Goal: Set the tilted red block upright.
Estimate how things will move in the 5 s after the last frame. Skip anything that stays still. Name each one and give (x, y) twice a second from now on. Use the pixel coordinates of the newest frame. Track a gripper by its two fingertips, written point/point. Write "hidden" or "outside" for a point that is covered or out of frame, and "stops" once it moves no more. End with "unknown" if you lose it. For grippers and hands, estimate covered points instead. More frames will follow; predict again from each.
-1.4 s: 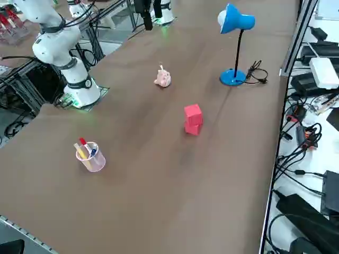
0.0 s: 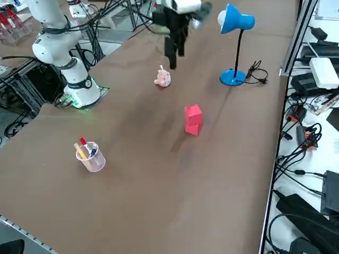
gripper: (173, 69)/(182, 57) (185, 85)/(187, 71) (198, 101)/(192, 88) (201, 105)/(194, 91) (202, 110)/(195, 96) (201, 113)/(194, 99) (200, 115)/(194, 101) (200, 117)/(193, 103) (199, 119)/(192, 105) (198, 121)/(192, 107) (197, 121)/(193, 110)

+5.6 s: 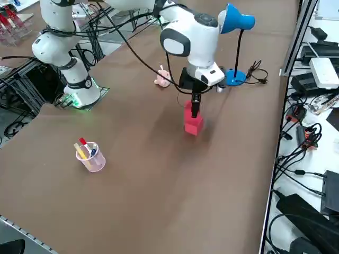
gripper: (194, 117)/(195, 106) (193, 114)/(198, 104) (192, 113)/(200, 103) (192, 115)/(200, 106) (192, 116)/(200, 106) (192, 118)/(200, 108) (192, 119)/(200, 110) stops

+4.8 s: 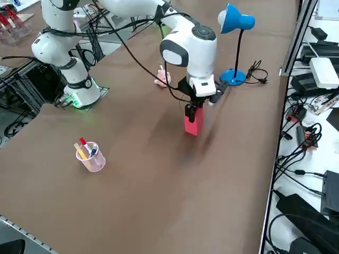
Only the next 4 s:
gripper: (192, 121)/(199, 112) (191, 121)/(199, 111) (191, 122)/(200, 109) (193, 119)/(203, 105) (196, 102)/(205, 88) (192, 72)/(202, 58) (187, 34)/(196, 20) (175, 17)/(183, 7) (159, 16)/(169, 6)

